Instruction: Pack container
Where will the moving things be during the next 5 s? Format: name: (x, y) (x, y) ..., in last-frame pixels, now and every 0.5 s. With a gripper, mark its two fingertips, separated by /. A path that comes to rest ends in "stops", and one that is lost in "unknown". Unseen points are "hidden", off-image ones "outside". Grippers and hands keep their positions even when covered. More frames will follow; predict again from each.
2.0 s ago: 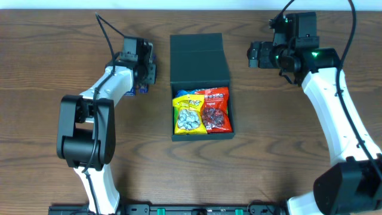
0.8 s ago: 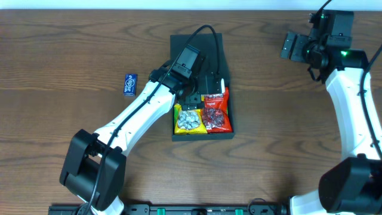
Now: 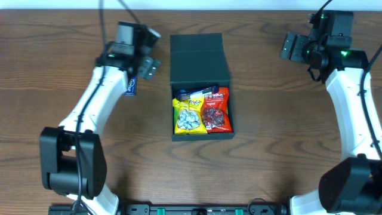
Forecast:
blue Eclipse gum pack: (130, 84) (130, 84) (130, 84) (133, 84) (133, 78) (155, 86) (183, 100) (202, 109) stops
left gripper: (128, 66)/(150, 75) (117, 73)/(141, 76) (119, 81)/(144, 82) (126, 83)/(141, 83) (126, 76)/(139, 76) (149, 85)/(162, 86) (177, 98)/(190, 100) (195, 105)/(211, 109) (166, 70)/(180, 76) (127, 59)/(137, 59) (151, 66)/(155, 66)
right gripper: (282, 57)/(288, 34) (282, 57)/(288, 34) (282, 57)/(288, 35) (282, 57)/(288, 35) (282, 55)/(289, 32) (282, 53)/(289, 30) (283, 51)/(290, 29) (283, 50)/(291, 27) (278, 53)/(281, 38) (252, 62)/(254, 56) (237, 67)/(237, 64)

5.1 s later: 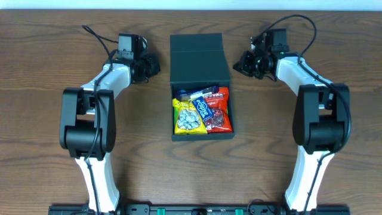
dark green box with hinged lid: (201, 87) (201, 87) (201, 84) (201, 80) (202, 94) (203, 111) stops
left gripper: (156, 68)/(159, 67) (167, 65)/(168, 62) (168, 61)/(169, 58) (168, 56)/(168, 52) (167, 57)/(167, 54) (165, 64)/(165, 61) (161, 66)/(161, 63) (150, 80)/(150, 77) (137, 130)/(139, 127) (134, 184)/(137, 181) (133, 197)/(139, 197)
right gripper: (233, 68)/(234, 66) (229, 65)/(229, 63) (229, 61)/(229, 58) (233, 62)/(233, 56) (234, 69)/(235, 62) (233, 72)/(234, 70) (241, 59)/(242, 56) (245, 62)/(245, 60) (254, 112)/(255, 109) (255, 159)/(273, 145) (251, 172)/(281, 150)

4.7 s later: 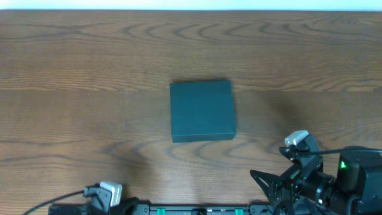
left gripper: (135, 202)/(138, 199) (133, 193)/(140, 196) (106, 169)/(138, 177) (95, 156)/(126, 155) (84, 142)/(114, 133) (86, 139)/(116, 130) (88, 136)/(119, 127) stops
right gripper: (251, 172)/(281, 150) (251, 171)/(281, 149) (251, 171)/(281, 149) (251, 171)/(281, 149) (251, 171)/(281, 149) (251, 171)/(281, 149) (251, 171)/(281, 149) (252, 163)/(284, 141) (251, 155)/(285, 132) (242, 160)/(270, 140) (241, 161)/(269, 143)

